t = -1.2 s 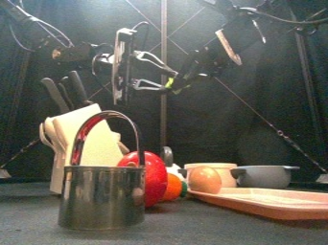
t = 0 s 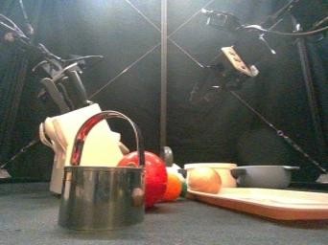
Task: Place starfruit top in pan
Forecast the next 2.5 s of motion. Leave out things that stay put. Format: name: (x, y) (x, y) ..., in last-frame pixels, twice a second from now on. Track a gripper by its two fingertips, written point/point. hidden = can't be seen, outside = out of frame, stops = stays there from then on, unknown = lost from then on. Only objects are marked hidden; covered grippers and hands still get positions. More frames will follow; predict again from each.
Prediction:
left gripper: (98, 123)/(90, 130) (101, 129)/(93, 135) (104, 135)/(96, 140) (109, 139)/(97, 145) (110, 139)/(96, 145) (106, 130)/(92, 138)
right gripper: (191, 101)/(204, 102) (189, 102)/(203, 103) (188, 104)/(202, 105) (187, 106)/(199, 106) (186, 107)/(195, 108) (186, 107)/(193, 108)

